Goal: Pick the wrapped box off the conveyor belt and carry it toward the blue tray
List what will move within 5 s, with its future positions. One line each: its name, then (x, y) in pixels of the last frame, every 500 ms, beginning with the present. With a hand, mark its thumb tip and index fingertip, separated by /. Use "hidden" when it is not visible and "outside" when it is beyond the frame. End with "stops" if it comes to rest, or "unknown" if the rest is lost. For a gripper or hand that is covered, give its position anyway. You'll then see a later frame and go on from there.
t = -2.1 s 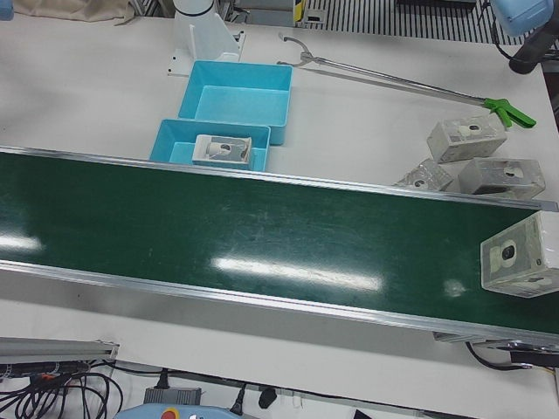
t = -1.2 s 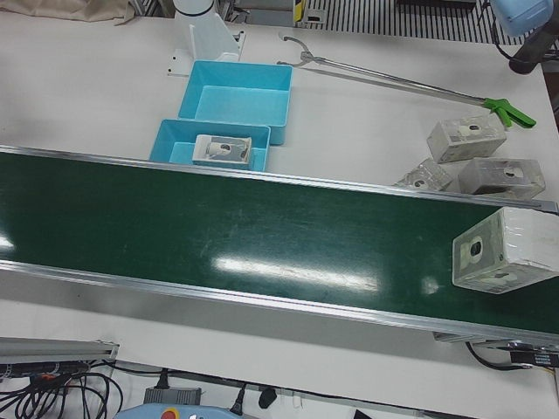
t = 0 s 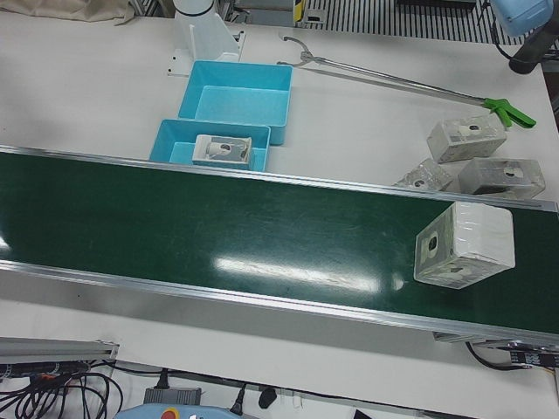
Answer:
large white wrapped box: (464, 244) (446, 242) (428, 240) (410, 238) (392, 236) (374, 234) (356, 232) (337, 230) (319, 227) (300, 225) (282, 223)

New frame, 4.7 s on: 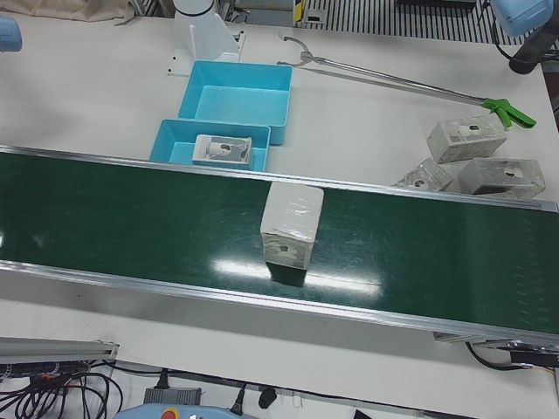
large white wrapped box: (292, 224) (274, 222) (256, 220) (237, 218) (219, 216) (202, 214) (186, 213) (169, 211) (152, 209) (136, 207) (120, 205)

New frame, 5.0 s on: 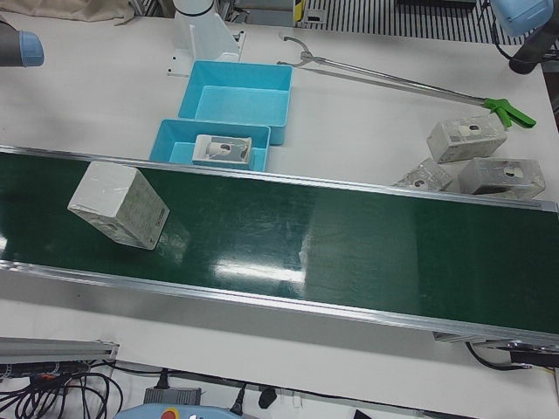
large white wrapped box: (119, 205) (102, 203) (86, 201) (69, 200) (53, 198) (37, 195) (21, 193) (11, 190) (4, 188) (1, 168) (4, 134)

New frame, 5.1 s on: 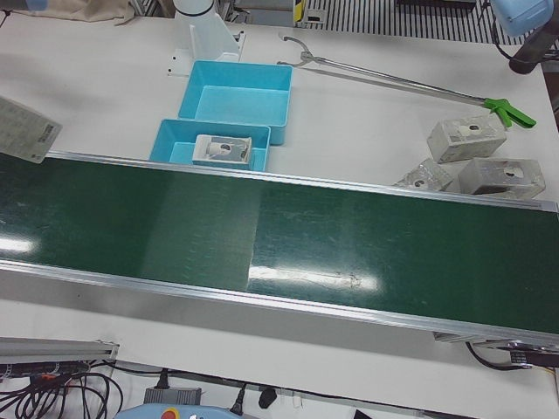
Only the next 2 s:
large white wrapped box: (4, 125) (99, 105) (164, 96) (178, 113) (186, 140)
five-fingered robot hand: outside outside (168, 70)/(160, 114) (179, 61)/(167, 117) (174, 58)/(166, 114)

